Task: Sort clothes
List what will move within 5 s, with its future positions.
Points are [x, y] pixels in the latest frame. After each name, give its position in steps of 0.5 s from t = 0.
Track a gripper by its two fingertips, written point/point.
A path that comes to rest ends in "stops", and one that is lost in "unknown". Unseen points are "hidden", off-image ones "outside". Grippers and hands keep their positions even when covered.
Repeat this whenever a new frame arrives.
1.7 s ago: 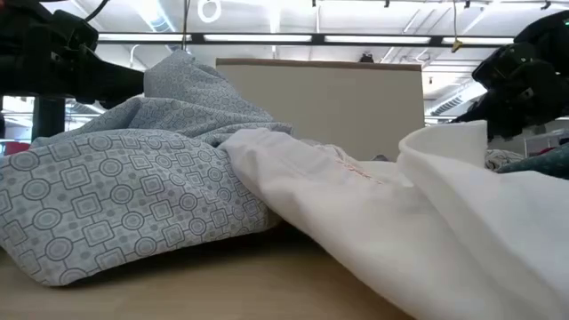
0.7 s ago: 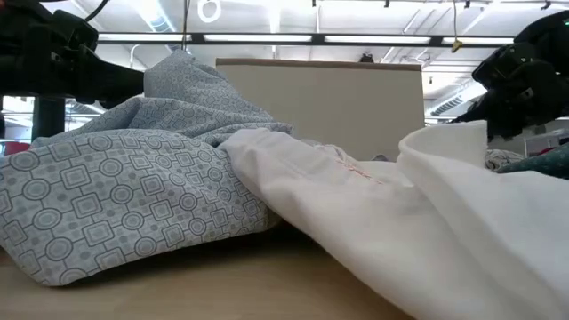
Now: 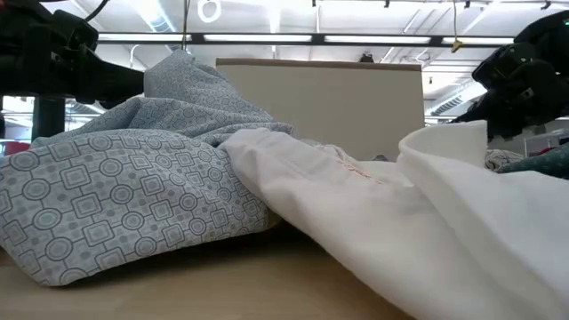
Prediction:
robot's right gripper: [437, 133]/[436, 134] [437, 133]/[436, 134] [437, 133]/[436, 134] [437, 133]/[436, 134] [434, 131]/[433, 132] [426, 96]/[425, 97] [422, 88]/[421, 91] [448, 32]/[448, 40] [492, 39]/[493, 46] [497, 80]/[499, 85] [488, 140]/[494, 140]

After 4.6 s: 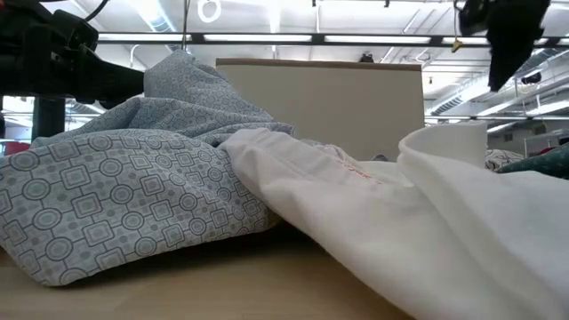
gray streak-patterned cloth: [498, 176] [498, 176] [498, 176] [485, 129] [436, 84] [366, 49] [334, 48] [324, 55] hidden hidden hidden
robot's right gripper: [490, 91]/[492, 95] [484, 149]/[491, 149] [479, 167]/[481, 167] [469, 76]/[469, 76] outside outside outside outside [310, 38]/[313, 46] [296, 75]/[299, 83] [299, 47]/[302, 56]

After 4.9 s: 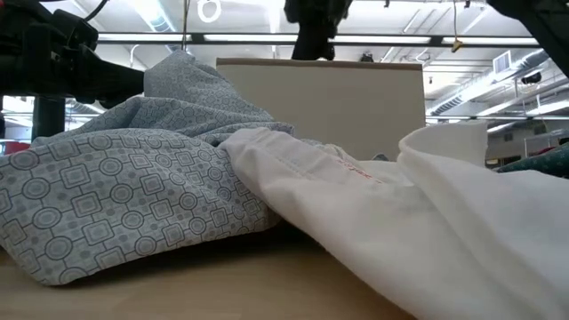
blue geometric-patterned garment: [147, 174] [147, 174] [147, 174] [147, 174] [147, 175] [147, 176] [155, 164] [176, 132] [229, 75] [275, 40] hidden
white cloth with red lettering: [422, 222] [422, 222] [422, 222] [422, 222] [422, 222] [422, 222] [419, 221] [412, 219] [411, 226] [413, 231] [413, 231]
robot's left gripper: [153, 83]/[146, 78] [153, 83]/[146, 78] [153, 83]/[146, 77] [157, 88]/[153, 81] [147, 43]/[137, 32] [171, 87]/[160, 79] [172, 53]/[172, 52] outside outside outside outside
robot's right gripper: [296, 56]/[299, 64] outside outside [412, 52]/[412, 66] [421, 79]/[422, 96] [435, 68]/[433, 85] [440, 65]/[438, 82] [440, 67]/[437, 83] [439, 62]/[435, 78] stops

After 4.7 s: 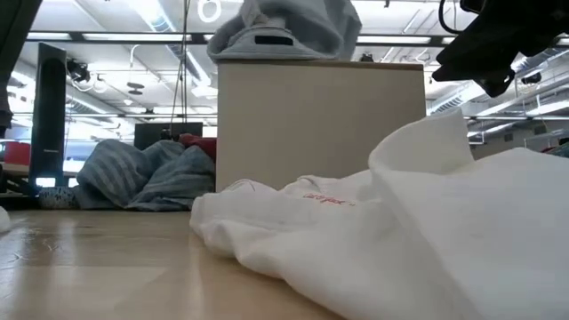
white cloth with red lettering: [413, 231] [413, 231] [413, 231] [413, 231] [413, 231] [413, 231] [413, 231] [416, 231] [421, 231] stops
robot's left gripper: outside outside [308, 93]/[308, 92] [291, 118]/[297, 114] [291, 45]/[294, 37] outside [196, 8]/outside [171, 50]/[165, 33] [159, 47]/[152, 33] [154, 77]/[148, 64] [152, 86]/[146, 74]
robot's right gripper: [438, 63]/[434, 78] [437, 64]/[433, 78] [437, 64]/[433, 78] [437, 64]/[433, 78] [437, 65]/[433, 79] [422, 67]/[416, 82] [394, 136]/[390, 142] [408, 196]/[407, 195] [401, 27]/[401, 27] outside [304, 14]/[306, 16]

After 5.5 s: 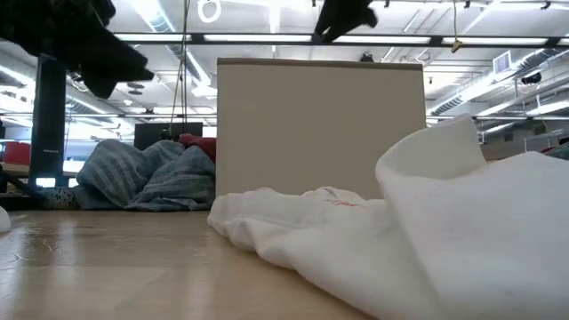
white cloth with red lettering: [424, 231] [424, 231] [424, 231] [424, 231] [424, 231] [424, 231] [424, 231] [424, 231] [434, 233] [431, 214] [429, 195]
red sock: hidden hidden hidden hidden [20, 85] [126, 61] [260, 30] [277, 75] hidden hidden hidden
robot's left gripper: [152, 74]/[145, 61] [119, 71]/[106, 54] [1, 101]/outside outside outside outside [266, 8]/[266, 7] [274, 50]/[276, 42] [230, 22]/[231, 12] outside [141, 22]/[135, 9]
robot's right gripper: [321, 29]/[328, 38] [391, 17]/[397, 28] [440, 65]/[448, 77] [436, 63]/[443, 75] [467, 65]/[470, 79] [465, 119]/[462, 134] [402, 169]/[400, 176] [377, 223]/[376, 221] [389, 223]/[388, 223] [406, 196]/[405, 196] [399, 110]/[399, 110]

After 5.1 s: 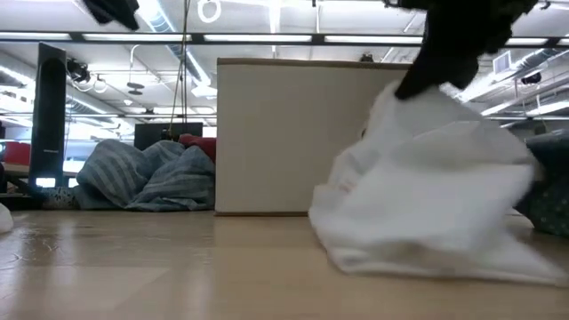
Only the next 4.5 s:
white cloth with red lettering: [429, 192] [371, 91] [346, 24] [330, 21] [311, 46] hidden hidden hidden hidden hidden
large dark garment: hidden hidden hidden hidden hidden hidden [55, 129] [80, 113] [128, 82] [175, 52]
white sock: [4, 219] [4, 219] [4, 219] [4, 219] [4, 219] [4, 219] hidden hidden hidden [30, 208]
robot's left gripper: [137, 31]/[129, 17] [77, 75]/[65, 56] outside outside outside outside outside outside outside outside
robot's right gripper: [399, 97]/[399, 97] outside outside outside outside [305, 31]/[312, 38] [352, 11]/[355, 21] [430, 32]/[432, 46] [478, 58]/[477, 75] [527, 64]/[523, 84]

